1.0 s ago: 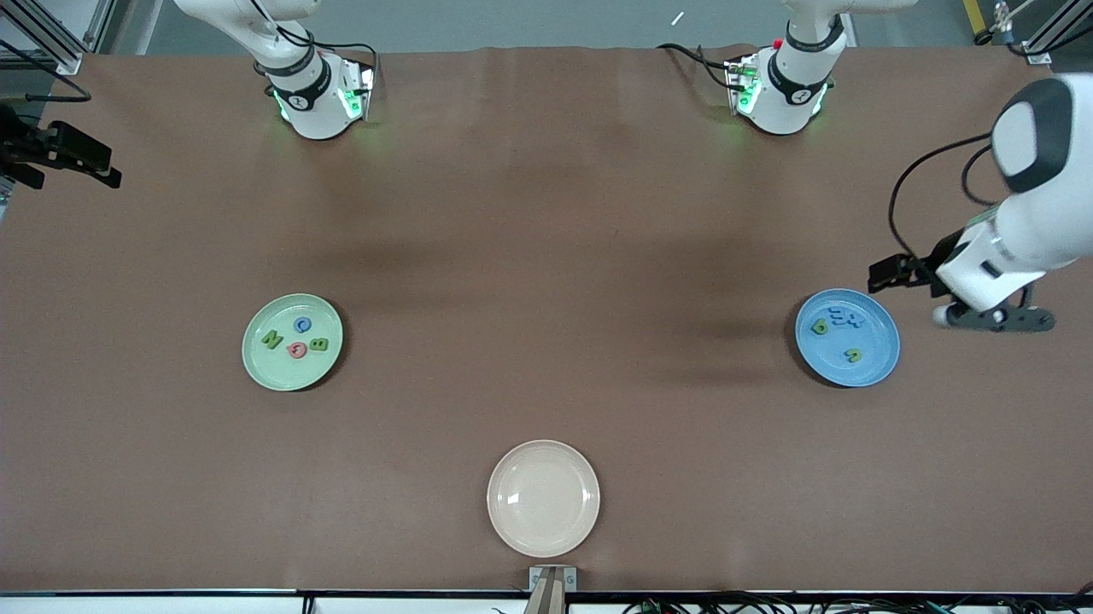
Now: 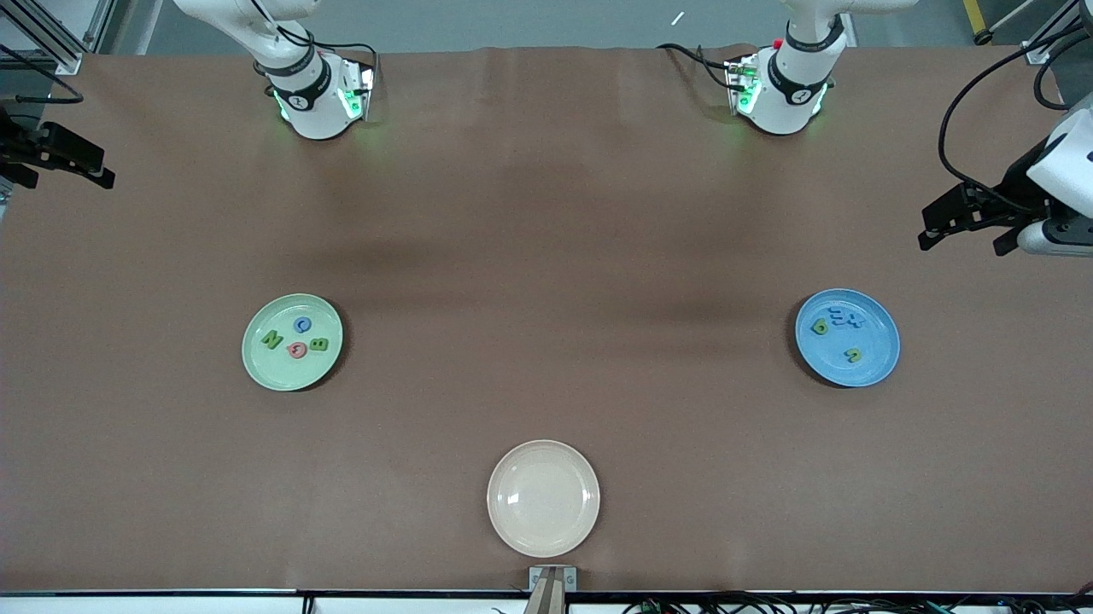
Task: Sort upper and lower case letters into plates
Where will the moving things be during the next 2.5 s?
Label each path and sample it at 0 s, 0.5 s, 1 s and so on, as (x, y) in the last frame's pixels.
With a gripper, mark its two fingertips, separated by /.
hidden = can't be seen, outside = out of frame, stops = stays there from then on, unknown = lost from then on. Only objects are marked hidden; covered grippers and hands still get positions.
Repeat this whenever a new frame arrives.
robot's left gripper: (923, 246)/(992, 251) (917, 256)/(990, 259) (932, 257)/(1005, 259) (948, 247)/(1023, 248) (952, 237)/(1029, 238) (950, 237)/(1026, 238)

